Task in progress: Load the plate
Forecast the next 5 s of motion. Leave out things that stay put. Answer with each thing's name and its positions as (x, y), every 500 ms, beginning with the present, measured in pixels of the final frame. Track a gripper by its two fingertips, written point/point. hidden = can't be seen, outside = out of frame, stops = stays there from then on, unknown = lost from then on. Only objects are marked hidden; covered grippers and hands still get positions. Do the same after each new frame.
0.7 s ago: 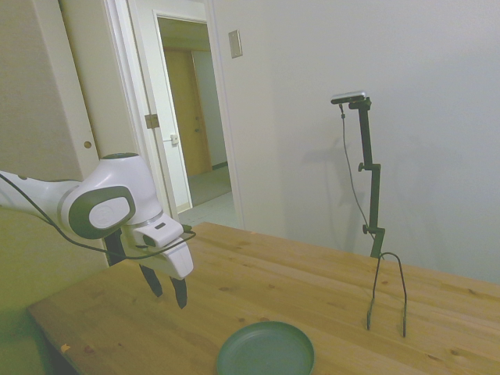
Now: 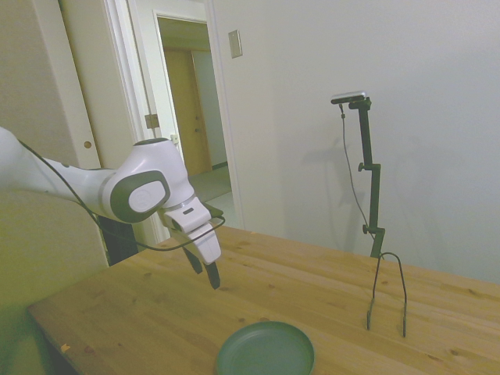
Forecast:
green plate: (265, 359) (265, 359) (265, 359) (265, 359) (265, 359) (265, 359) (271, 354) (279, 334) (287, 299) (301, 267) (311, 256)
gripper: (217, 284)/(201, 270) (238, 296)/(227, 286) (251, 309)/(240, 300) (270, 328)/(257, 317) (269, 329)/(256, 317) (265, 329)/(257, 322) (262, 325)/(259, 322) (258, 303)/(258, 303) (264, 257)/(264, 257) (281, 220)/(281, 220) (287, 218)/(287, 218)

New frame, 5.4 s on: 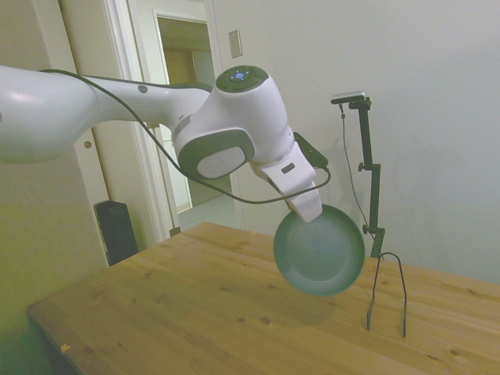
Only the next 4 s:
green plate: (319, 249) (345, 249) (371, 249) (398, 248) (397, 249) (410, 256) (413, 259) (398, 266) (398, 270)
gripper: (296, 211)/(296, 211) (339, 201)/(339, 201) (364, 206)/(364, 206) (366, 216)/(366, 216) (366, 215)/(366, 215) (375, 217)/(375, 217) (378, 228)/(378, 228) (359, 235)/(359, 235) (365, 236)/(365, 236)

